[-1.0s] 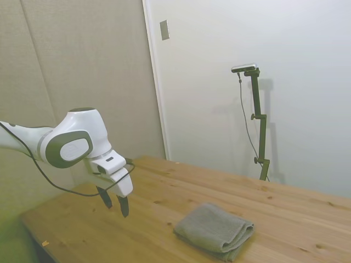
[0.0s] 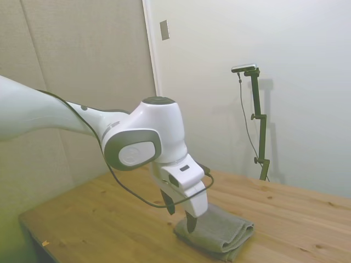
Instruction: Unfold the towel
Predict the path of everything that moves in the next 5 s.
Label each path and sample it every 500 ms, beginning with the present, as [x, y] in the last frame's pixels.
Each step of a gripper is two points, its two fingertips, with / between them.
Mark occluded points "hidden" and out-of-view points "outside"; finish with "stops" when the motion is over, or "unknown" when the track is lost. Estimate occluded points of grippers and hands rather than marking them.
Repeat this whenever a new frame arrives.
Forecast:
gray towel: [214, 231] [214, 231] [214, 231] [214, 231] [214, 231] [214, 231] [214, 231] [212, 230] [207, 227] [202, 223] [197, 223]
gripper: [192, 230]/[174, 213] [218, 250]/[198, 227] [230, 259]/[210, 233] [223, 254]/[203, 228] [225, 260]/[205, 234] [224, 257]/[208, 235] [219, 250]/[213, 241] [207, 218]/[207, 218] [179, 199]/[179, 199] [163, 192]/[163, 192] [150, 194]/[150, 194]

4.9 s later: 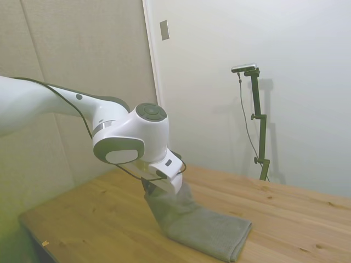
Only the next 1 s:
gripper: [150, 192]/[150, 192] [151, 196]/[148, 194] [157, 199]/[148, 194]

